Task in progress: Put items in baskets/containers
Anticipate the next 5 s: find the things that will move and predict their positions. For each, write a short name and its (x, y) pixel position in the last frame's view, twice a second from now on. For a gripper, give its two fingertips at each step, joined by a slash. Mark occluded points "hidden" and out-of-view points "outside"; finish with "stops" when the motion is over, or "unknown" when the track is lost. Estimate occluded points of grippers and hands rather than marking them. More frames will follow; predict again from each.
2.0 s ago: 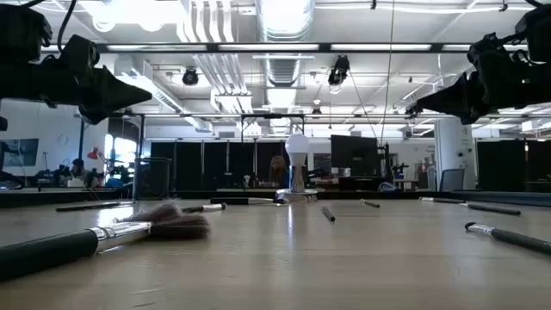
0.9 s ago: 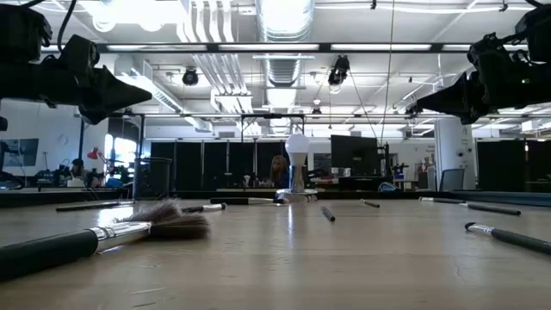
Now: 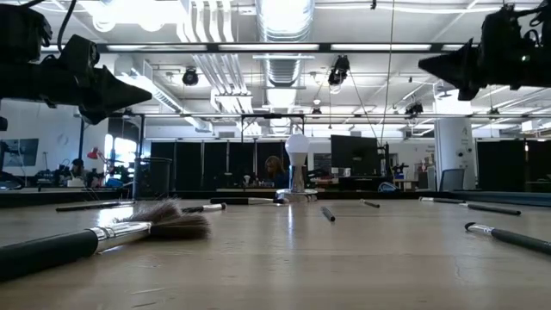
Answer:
slim black makeup brush: (370, 203) (370, 203) (370, 203) (370, 203) (360, 185) (349, 167) (330, 140) (281, 84) (256, 57) (247, 51) (217, 76)
robot's left gripper: (148, 104)/(148, 104) (149, 101)/(149, 101) (152, 95)/(152, 94) (154, 100)/(154, 100) (155, 108)/(155, 108) (156, 113)/(156, 113) (170, 93)/(170, 83) (209, 74)/(209, 64) (238, 41)/(237, 30) (259, 26)/(258, 17) (238, 39)/(238, 38)
robot's right gripper: (419, 60)/(419, 60) (408, 82)/(408, 82) (370, 138)/(370, 138) (357, 181)/(365, 183) (357, 202)/(362, 203) (348, 181)/(348, 181) (305, 95)/(305, 96) (262, 42)/(262, 42) (248, 11)/(248, 11) (247, 5)/(247, 5) (251, 6)/(251, 12)

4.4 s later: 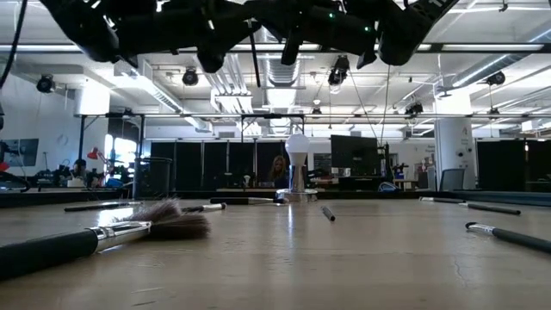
slim black makeup brush: (253, 46) (223, 71) (192, 96) (162, 121) (167, 149) (165, 164) (158, 172) stops
robot's left gripper: (258, 27)/(257, 16) (245, 31)/(245, 30) (206, 82)/(207, 82) (165, 108)/(166, 108) (167, 139)/(167, 139) (165, 150)/(166, 150) (162, 158)/(166, 158) (168, 136)/(170, 136) (198, 111)/(198, 111) (175, 145)/(175, 145) (142, 182)/(149, 182)
robot's right gripper: (247, 5)/(247, 5) (249, 4)/(249, 8) (256, 40)/(256, 41) (263, 45)/(263, 45) (263, 44)/(263, 44) (263, 44)/(263, 44) (263, 44)/(263, 44) (275, 45)/(275, 46) (309, 67)/(309, 67) (333, 68)/(333, 68) (337, 76)/(337, 76)

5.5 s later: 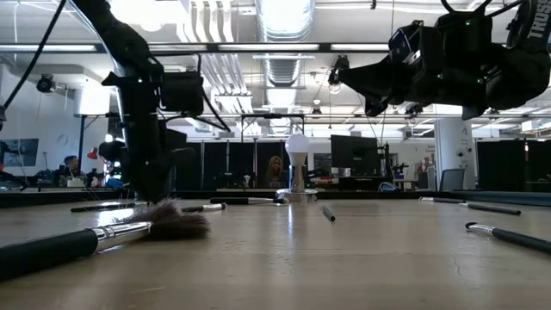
slim black makeup brush: (109, 207) (109, 207) (146, 178) (162, 151) (159, 128) (154, 148) (147, 171) (145, 177) stops
robot's left gripper: (146, 199)/(153, 200) (138, 206)/(141, 206) (160, 159)/(160, 159) (179, 117)/(179, 117) (164, 97)/(164, 97) (161, 121)/(161, 121) (157, 148)/(157, 148) (163, 131)/(166, 130) (207, 101)/(207, 101) (206, 92)/(206, 92) (209, 105)/(209, 105)
robot's right gripper: (338, 76)/(337, 76) (337, 76)/(337, 76) (337, 77)/(337, 77) (337, 78)/(337, 78) (337, 78)/(337, 78) (337, 78)/(337, 78) (337, 78)/(337, 78) (337, 78)/(337, 78) (345, 118)/(345, 118) (445, 166)/(446, 166) (466, 193)/(474, 194)

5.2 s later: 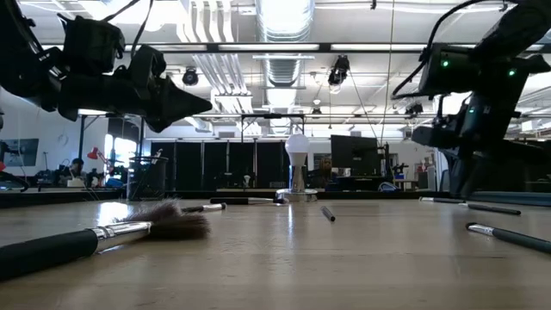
slim black makeup brush: (489, 208) (500, 208) (442, 180) (366, 117) (288, 47) (254, 29) (245, 32) (213, 79) (182, 124) (162, 149) (150, 173)
robot's left gripper: (209, 105)/(209, 105) (211, 105)/(211, 105) (212, 109)/(212, 107) (231, 61)/(230, 49) (246, 33)/(245, 21) (253, 19)/(252, 7) (250, 16)/(250, 14) (227, 85)/(228, 85) (179, 113)/(179, 113) (166, 132)/(167, 132) (155, 154)/(160, 154)
robot's right gripper: (457, 196)/(464, 197) (460, 209)/(462, 209) (404, 170)/(404, 170) (319, 56)/(319, 56) (277, 6)/(277, 6) outside outside (291, 12)/(291, 13) (316, 22)/(316, 22) (316, 25)/(316, 25) (317, 28)/(317, 28)

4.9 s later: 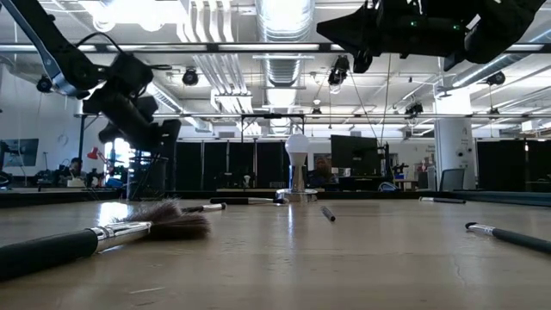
slim black makeup brush: hidden hidden hidden hidden hidden hidden hidden hidden (124, 101) (162, 79) (169, 90)
robot's left gripper: (157, 152)/(160, 151) (154, 151)/(161, 151) (176, 121)/(177, 121) (154, 121)/(154, 121) (53, 138)/(57, 137) outside outside outside (136, 88)/(137, 88) (179, 55)/(180, 54) (183, 66)/(184, 66)
robot's right gripper: (317, 28)/(317, 28) (317, 40)/(317, 40) (350, 68)/(350, 68) (364, 69)/(364, 70) stops

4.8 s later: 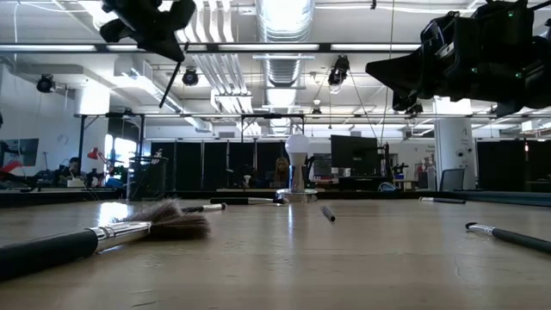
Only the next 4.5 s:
slim black makeup brush: (173, 77) (162, 109) (152, 142) (141, 175) stops
black makeup brush with silver ferrule: (195, 209) (195, 209) (195, 209) (195, 209) (195, 209) (195, 209) (195, 209) (195, 209) (190, 209) (183, 178)
robot's left gripper: (180, 60)/(181, 60) (173, 93)/(174, 93) (149, 127)/(150, 127) (146, 153)/(147, 153) (148, 142)/(153, 142) (189, 123)/(189, 123) (209, 145)/(209, 145) (205, 190)/(212, 186) (205, 209)/(215, 207) (211, 184)/(212, 184)
robot's right gripper: (365, 69)/(365, 69) (365, 69)/(365, 69) (365, 69)/(365, 69) (365, 69)/(365, 69) (365, 69)/(365, 69) (361, 80)/(361, 81) (344, 126)/(344, 126) stops

